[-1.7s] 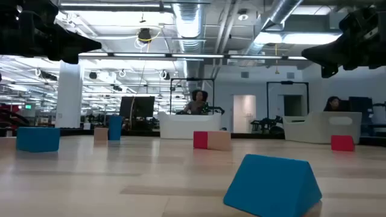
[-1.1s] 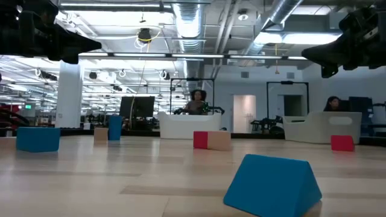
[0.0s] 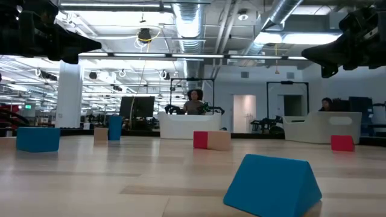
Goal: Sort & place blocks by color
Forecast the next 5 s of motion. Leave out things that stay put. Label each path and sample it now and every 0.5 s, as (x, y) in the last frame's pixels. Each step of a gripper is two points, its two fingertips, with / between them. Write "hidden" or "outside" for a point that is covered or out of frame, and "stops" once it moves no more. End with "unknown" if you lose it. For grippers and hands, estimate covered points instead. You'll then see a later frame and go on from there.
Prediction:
robot's left gripper: (100, 48)/(100, 48) (100, 48)/(100, 48) (100, 48)/(100, 48) (102, 33)/(102, 33) (99, 42)/(99, 42) (106, 50)/(106, 50) (108, 57)/(108, 57) (107, 64)/(107, 64) (105, 59)/(105, 59) (106, 65)/(107, 65) (104, 74)/(107, 74)
robot's right gripper: (303, 55)/(301, 57) (303, 55)/(301, 57) (303, 55)/(301, 58) (300, 57)/(299, 59) (296, 58)/(295, 60) (295, 49)/(295, 51) (283, 57)/(283, 59) (255, 57)/(256, 59) (192, 55)/(199, 62) (143, 79)/(153, 82) (134, 72)/(145, 77)

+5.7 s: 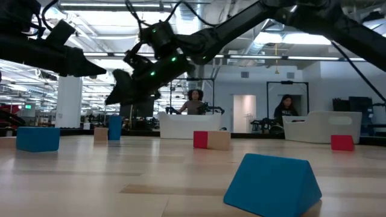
blue cylinder block: (115, 128) (115, 128) (115, 128) (118, 128) (125, 112) (159, 97) (197, 61) (263, 53) (358, 59) hidden hidden
robot's left gripper: (102, 73)/(105, 73) (102, 74)/(105, 74) (102, 73)/(105, 74) (102, 73)/(105, 74) (103, 72)/(105, 73) (107, 68)/(109, 68) (110, 55)/(110, 52) (110, 49)/(109, 46) (117, 46)/(116, 44) (126, 49)/(126, 48) (131, 48)/(132, 48)
robot's right gripper: (107, 102)/(122, 104) (111, 109)/(127, 113) (106, 117)/(122, 120) (113, 123)/(122, 124) (121, 105)/(127, 107) (156, 90)/(159, 94) (198, 53)/(200, 57) (247, 58)/(249, 61) (360, 57)/(365, 61) outside outside

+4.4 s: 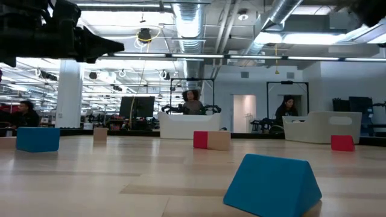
robot's left gripper: (124, 49)/(124, 47) (130, 48)/(130, 47) (135, 49)/(136, 49) (146, 57)/(147, 58) (149, 61)/(150, 61) (150, 59)/(151, 59) (167, 36)/(168, 34) (157, 30)/(160, 28) (151, 51)/(154, 46) (161, 61)/(164, 56) (161, 65)/(164, 61)
robot's right gripper: outside outside outside outside outside (305, 72)/(310, 76) (252, 23)/(246, 40) (227, 35)/(226, 46) (239, 35)/(236, 48) (247, 79)/(243, 88) (234, 87)/(234, 98)

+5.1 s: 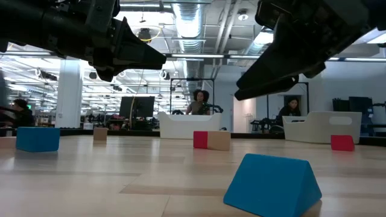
blue rectangular block: (38, 139) (38, 139) (38, 139) (38, 139) (38, 139) (38, 140) (36, 139) (29, 140) (25, 140) (30, 140) (77, 124)
robot's left gripper: (161, 65)/(164, 61) (157, 66)/(159, 63) (105, 60)/(95, 49) (96, 77)/(93, 71) (93, 74)/(96, 70) (92, 75)/(94, 71) (89, 76)/(92, 72) (93, 71)/(95, 69) (96, 71)/(99, 70) stops
robot's right gripper: (236, 88)/(235, 99) (233, 91)/(233, 102) (231, 88)/(232, 100) (115, 91)/(135, 101) (47, 116)/(81, 115) (12, 140)/(63, 138) (40, 150)/(72, 147) (94, 99)/(96, 99) (37, 85)/(63, 97) (6, 131)/(63, 138) (49, 145)/(65, 145)

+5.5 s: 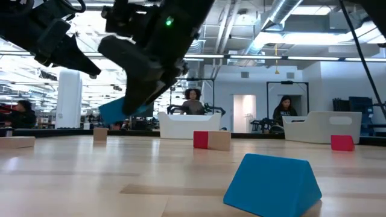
blue rectangular block: (124, 108) (207, 79) (289, 49) hidden hidden hidden hidden hidden hidden hidden hidden
robot's left gripper: (96, 72)/(100, 71) (98, 69)/(102, 68) (100, 71)/(106, 70) (106, 68)/(112, 67) (106, 72)/(111, 71) (106, 73)/(111, 72) (106, 73)/(111, 72) (107, 73)/(112, 71) (107, 77)/(113, 76) (120, 92)/(123, 91) (124, 86)/(127, 85)
robot's right gripper: (128, 113)/(136, 109) (174, 131)/(180, 125) (259, 54)/(261, 61) outside outside outside outside outside outside (320, 41)/(295, 61) (305, 119)/(234, 110)

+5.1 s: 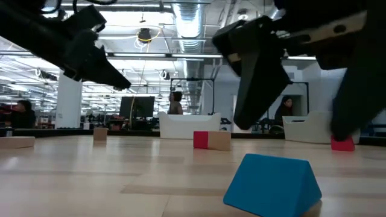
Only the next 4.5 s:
blue triangular block: (273, 185) (270, 183) (268, 168) hidden hidden hidden hidden hidden hidden hidden
robot's left gripper: (126, 86)/(129, 85) (130, 92)/(134, 92) (130, 92)/(134, 92) (129, 93)/(133, 93) (129, 93)/(133, 93) (130, 92)/(134, 92) stops
robot's right gripper: (319, 138)/(232, 128) (293, 207)/(207, 191) (278, 202)/(252, 197) (332, 114)/(313, 115) outside outside outside outside outside outside

